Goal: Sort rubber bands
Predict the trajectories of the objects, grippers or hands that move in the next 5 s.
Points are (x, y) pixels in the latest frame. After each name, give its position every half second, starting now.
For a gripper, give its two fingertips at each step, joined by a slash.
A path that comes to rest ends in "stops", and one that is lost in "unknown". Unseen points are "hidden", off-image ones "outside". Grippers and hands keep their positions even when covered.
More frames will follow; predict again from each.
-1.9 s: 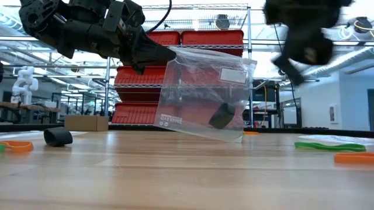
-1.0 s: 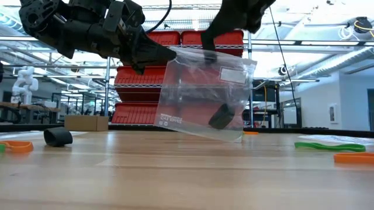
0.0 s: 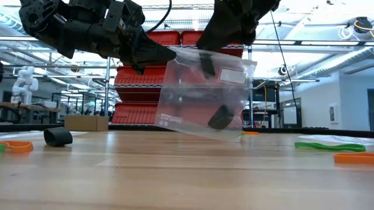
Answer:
clear plastic zipper bag: (205, 93) (201, 94) (186, 98) (168, 96) (169, 96) (170, 94) (171, 92) (172, 90) stops
wide black rubber band: (221, 117) (215, 119) (200, 121) (180, 118) (181, 120) (182, 118) (182, 116) (182, 114) (181, 113) (181, 113) (177, 114)
wide black rubber band: (207, 64) (201, 97) (187, 116) (167, 114) (167, 118) (167, 117) (168, 115) (167, 112) (166, 110) (167, 110) (163, 111)
wide black rubber band: (58, 137) (58, 137) (58, 137) (58, 137) (63, 129) (89, 91) (116, 53) (156, 35) (173, 44) (171, 41) (171, 47)
robot's left gripper: (175, 56)/(175, 56) (175, 57)/(175, 57) (162, 64)/(162, 64) (146, 64)/(146, 64) (146, 66)/(146, 66) (146, 66)/(146, 66) (146, 65)/(146, 65) (149, 54)/(149, 54) stops
robot's right gripper: (197, 47)/(203, 53) (195, 19)/(200, 31) (191, 30)/(195, 43) (125, 61)/(136, 72) (56, 106)/(80, 114) (51, 138)/(71, 140) (90, 83)/(90, 83) (166, 36)/(166, 36) (175, 52)/(175, 52) (172, 45)/(172, 45) (174, 51)/(174, 51)

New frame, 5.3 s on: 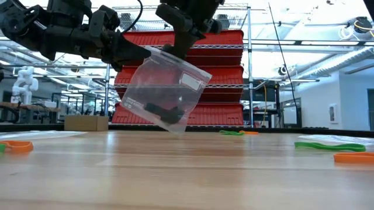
clear plastic zipper bag: (166, 90) (163, 89) (162, 87) (161, 86) (161, 87) (158, 87) (149, 87) (150, 87) (152, 87) (147, 87) (163, 88)
wide black rubber band: (174, 116) (170, 114) (168, 113) (165, 113) (166, 113) (163, 112) (149, 113) (148, 114) (152, 114) (145, 114) (168, 116)
wide black rubber band: (159, 111) (156, 110) (153, 109) (154, 109) (153, 109) (150, 107) (142, 108) (139, 108) (142, 108) (134, 107) (155, 112)
wide black rubber band: (172, 52) (176, 55) (179, 55) (171, 48) (167, 53) (163, 66) (154, 72) (167, 75) (167, 68) (160, 66) (165, 99)
robot's right gripper: (175, 58)/(175, 58) (177, 66)/(181, 66) (173, 65)/(179, 65) (167, 57)/(171, 58) (161, 59)/(167, 60) (158, 78)/(159, 78) (145, 79)/(145, 79) (164, 87)/(164, 87) (158, 73)/(159, 73) (153, 72)/(160, 76) (171, 34)/(175, 40)

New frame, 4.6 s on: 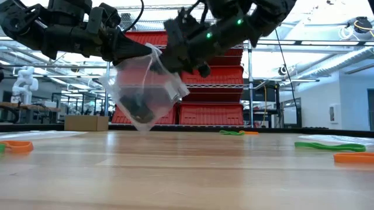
clear plastic zipper bag: (146, 88) (167, 88) (168, 84) (145, 82) (116, 75) (146, 99) (153, 113) (146, 134) (144, 134) (142, 135) (140, 135)
wide black rubber band: (143, 114) (174, 116) (175, 115) (162, 120) (116, 119) (138, 130) (150, 134) (151, 138) stops
wide black rubber band: (132, 106) (161, 114) (161, 115) (152, 118) (111, 120) (124, 127) (132, 134) (129, 137) stops
wide black rubber band: (159, 65) (167, 108) (166, 107) (154, 110) (113, 104) (139, 115) (148, 124) (141, 134) stops
robot's left gripper: (151, 51)/(151, 51) (150, 52)/(150, 52) (147, 47)/(147, 47) (119, 40)/(119, 40) (105, 30)/(105, 30) (137, 66)/(137, 66) (145, 76)/(145, 73) (143, 82)/(142, 78) (143, 82)/(142, 78) (146, 74)/(145, 68) (147, 73)/(145, 66)
robot's right gripper: (151, 67)/(158, 71) (182, 33)/(185, 38) (202, 59)/(203, 60) (178, 33)/(177, 39) (140, 59)/(140, 65) (182, 98)/(184, 98) (208, 98)/(209, 98) (218, 120)/(214, 114) (206, 141)/(203, 136) (187, 116)/(187, 116) (200, 129)/(196, 122)

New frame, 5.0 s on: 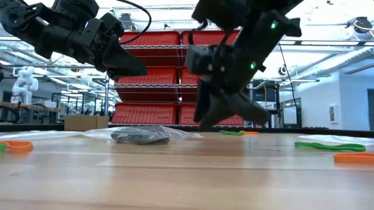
clear plastic zipper bag: (140, 135) (134, 135) (160, 111) (158, 104) (151, 98) (158, 93) (168, 97) (166, 103) (163, 103) stops
wide black rubber band: (151, 138) (148, 138) (175, 114) (171, 107) (167, 99) (172, 88) (182, 97) (178, 113) (176, 115) stops
wide black rubber band: (127, 137) (124, 137) (158, 124) (156, 118) (152, 114) (156, 107) (166, 114) (160, 127) (158, 128) stops
wide black rubber band: (140, 134) (137, 134) (167, 109) (164, 104) (157, 98) (162, 91) (168, 97) (166, 110) (164, 113) stops
robot's left gripper: (147, 73)/(145, 66) (147, 72)/(145, 66) (148, 70)/(147, 63) (155, 58)/(155, 51) (157, 63)/(155, 52) (165, 77)/(161, 67) (165, 72)/(165, 71) (166, 63)/(166, 62) (159, 69)/(159, 69) stops
robot's right gripper: (200, 129)/(196, 122) (187, 139)/(186, 136) (192, 80)/(192, 80) (184, 68)/(184, 68) (172, 56)/(172, 56) (171, 50)/(171, 50) (174, 51)/(174, 51) (202, 61)/(201, 60) (210, 66)/(212, 68) (182, 40)/(184, 44) (174, 55)/(176, 59)

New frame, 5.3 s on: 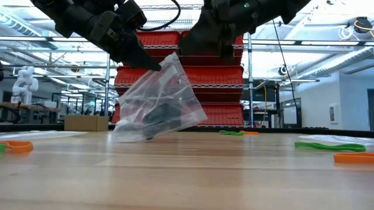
clear plastic zipper bag: (160, 103) (161, 103) (161, 103) (163, 103) (161, 102) (159, 102) (158, 101) (154, 100) (150, 100) stops
wide black rubber band: (160, 114) (161, 114) (161, 114) (163, 115) (163, 116) (162, 115) (163, 115) (160, 115) (154, 117) stops
robot's left gripper: (159, 68)/(159, 68) (159, 68)/(159, 68) (159, 68)/(159, 68) (159, 68)/(159, 67) (167, 52)/(163, 46) (169, 58)/(166, 51) (175, 57)/(173, 52) (172, 60)/(171, 60) (170, 64)/(170, 64) stops
robot's right gripper: (178, 46)/(181, 52) (175, 49)/(178, 53) (173, 58)/(174, 60) (175, 60)/(175, 60) (177, 60)/(177, 60) (174, 55)/(174, 55) (174, 55)/(174, 55) (174, 55)/(174, 55) (176, 58)/(176, 58) (174, 45)/(176, 48) (175, 50)/(176, 51)

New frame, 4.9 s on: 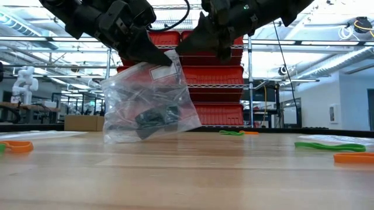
clear plastic zipper bag: (150, 100) (147, 98) (135, 94) (141, 97) (140, 99) stops
wide black rubber band: (168, 117) (167, 116) (152, 115) (156, 120) (156, 122) (155, 124) stops
wide black rubber band: (148, 128) (148, 126) (134, 121) (138, 128) (137, 129) (135, 130) stops
wide black rubber band: (152, 118) (151, 116) (137, 113) (141, 118) (140, 120) stops
robot's left gripper: (169, 64)/(169, 64) (171, 62)/(171, 62) (172, 62)/(171, 60) (174, 58)/(172, 54) (170, 63)/(170, 62) (170, 64)/(170, 63) (170, 63)/(170, 62) (171, 62)/(171, 61) (171, 61)/(171, 60) (170, 62)/(170, 61) (167, 65)/(167, 65)
robot's right gripper: (176, 51)/(176, 51) (175, 50)/(175, 50) (177, 55)/(177, 55) (177, 56)/(177, 56) (178, 56)/(178, 56) (178, 55)/(178, 56) (176, 55)/(178, 59) (176, 54)/(176, 56) (173, 60)/(174, 62) (173, 61)/(173, 61) (175, 63)/(175, 63)

